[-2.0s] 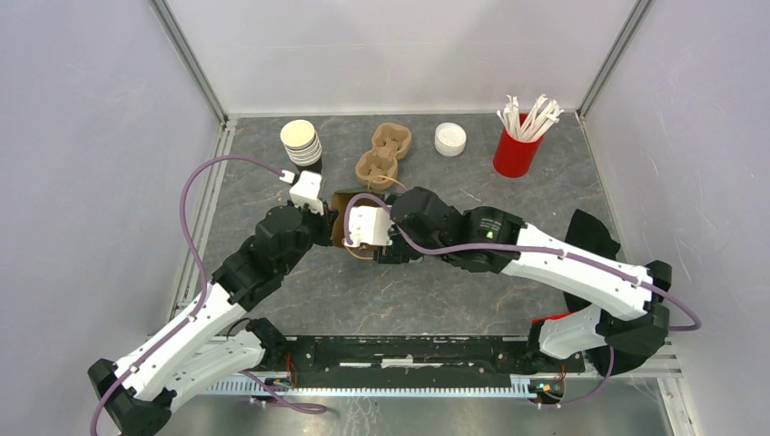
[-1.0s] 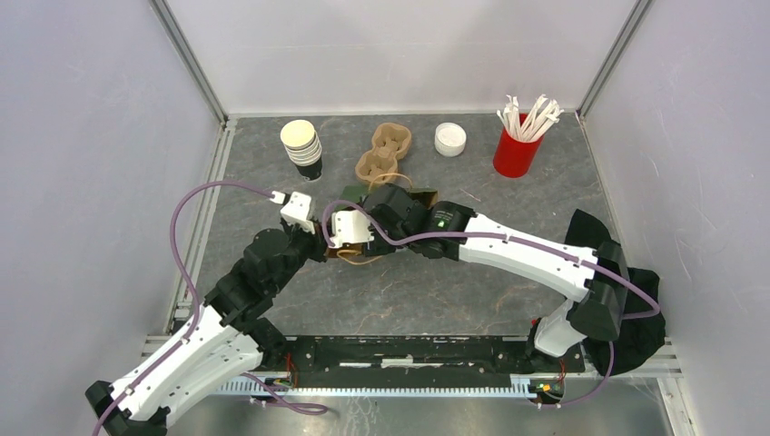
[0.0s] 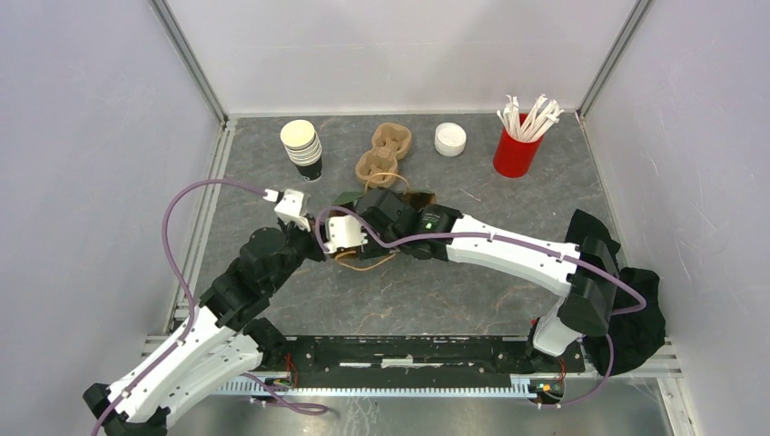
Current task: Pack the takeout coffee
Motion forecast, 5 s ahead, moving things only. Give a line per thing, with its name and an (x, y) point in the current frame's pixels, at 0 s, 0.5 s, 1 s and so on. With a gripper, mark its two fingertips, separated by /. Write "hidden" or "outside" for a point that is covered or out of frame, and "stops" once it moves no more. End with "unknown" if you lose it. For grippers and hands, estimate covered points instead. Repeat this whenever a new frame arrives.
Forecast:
green paper bag: (378, 223) (374, 222) (372, 222) (371, 222) (370, 222) (369, 222) (372, 223) (384, 235) (381, 239) stops
robot's right gripper: (383, 232)/(381, 203) (394, 223)/(393, 195) (387, 223)/(384, 195) (383, 220)/(381, 192) (385, 224)/(384, 197) (384, 226)/(386, 199) (383, 232)/(389, 205) (401, 258)/(412, 232) (403, 264)/(412, 238) (404, 251)/(411, 225) (402, 256)/(411, 221)

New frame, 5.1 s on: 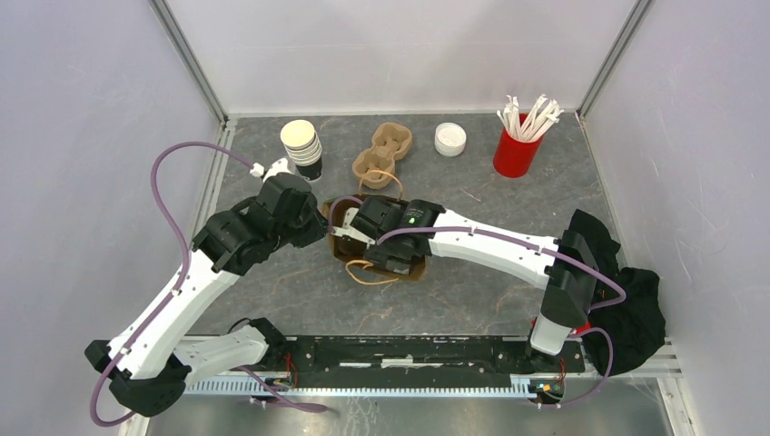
white wrapped straw: (529, 129) (529, 129) (529, 129) (529, 129) (529, 129) hidden (529, 129) (529, 129) (529, 129) (528, 124) (515, 112)
robot's left gripper: (332, 225)/(332, 225) (334, 220)/(334, 220) (343, 218)/(343, 218) (348, 221)/(348, 221) (345, 228)/(345, 228) (328, 236)/(339, 226) (305, 223)/(332, 216) (288, 176)/(326, 176) (294, 170)/(333, 171) (292, 169)/(331, 170) (288, 169)/(328, 171)
robot's right gripper: (402, 258)/(411, 223) (402, 264)/(412, 228) (394, 253)/(408, 218) (384, 225)/(404, 190) (435, 175)/(473, 147) (469, 132)/(508, 119) (507, 116)/(526, 115) (521, 122)/(530, 123) (510, 122)/(517, 123) (516, 119)/(518, 119) (542, 81)/(544, 81)

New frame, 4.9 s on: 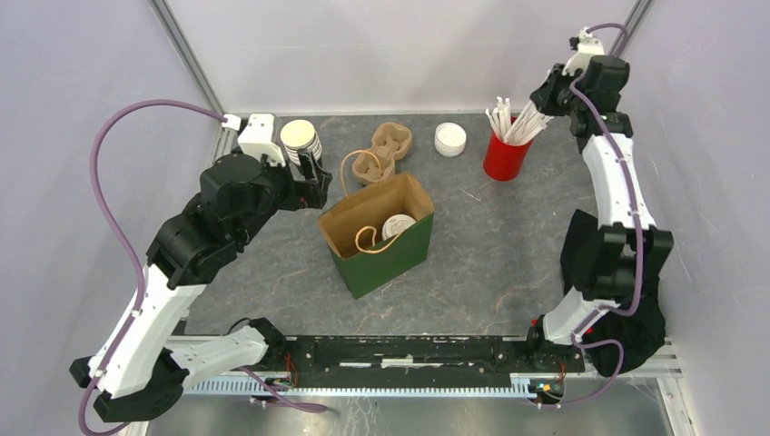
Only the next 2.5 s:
white wrapped straw: (526, 118) (483, 97) (413, 158) (384, 223) stops
robot's left gripper: (290, 171)/(329, 173) (283, 157)/(323, 155) (279, 153)/(314, 143) (279, 166)/(308, 152) (266, 142)/(298, 131) (238, 125)/(270, 114)
robot's right gripper: (534, 95)/(536, 95) (502, 83)/(502, 83) (426, 141)/(426, 141) (390, 187)/(418, 176) (498, 128)/(543, 110) (545, 136)/(596, 123)

